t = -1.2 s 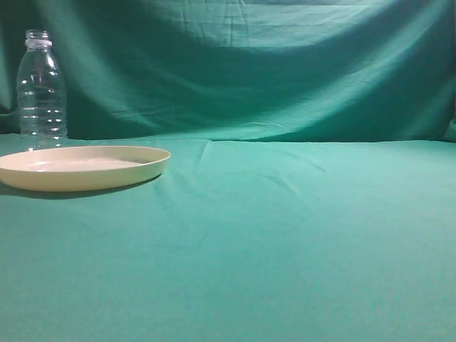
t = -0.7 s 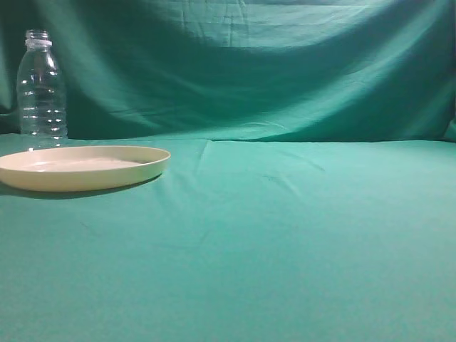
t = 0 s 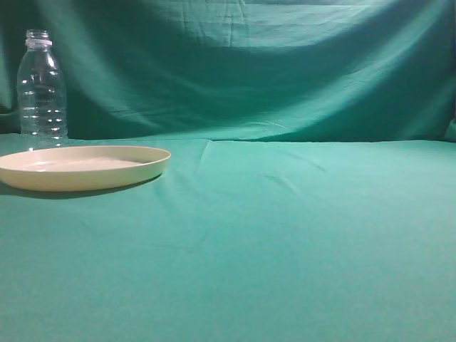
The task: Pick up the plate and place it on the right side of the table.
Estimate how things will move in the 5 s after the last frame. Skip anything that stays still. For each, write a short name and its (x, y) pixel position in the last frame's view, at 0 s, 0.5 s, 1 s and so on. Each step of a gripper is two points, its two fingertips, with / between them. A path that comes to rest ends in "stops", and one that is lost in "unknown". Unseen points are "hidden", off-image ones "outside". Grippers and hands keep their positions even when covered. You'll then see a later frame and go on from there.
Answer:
cream round plate: (82, 168) (82, 168) (82, 168) (82, 168) (82, 168) (81, 169) (80, 170) (116, 168) (243, 160) (371, 151) (406, 159)
black robot gripper: outside outside outside (219, 78)/(228, 80) (146, 124)/(181, 125) (136, 139)/(186, 140) (150, 153)/(176, 154) (160, 163)/(170, 165) outside outside outside

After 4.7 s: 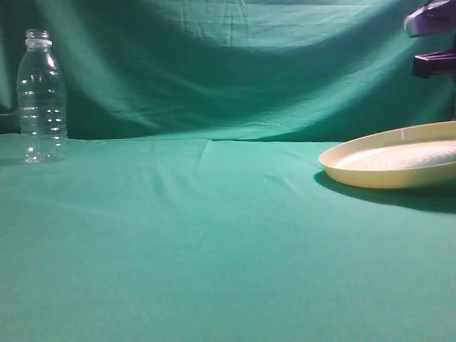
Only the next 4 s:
cream round plate: (407, 155) (406, 163) (404, 171) stops

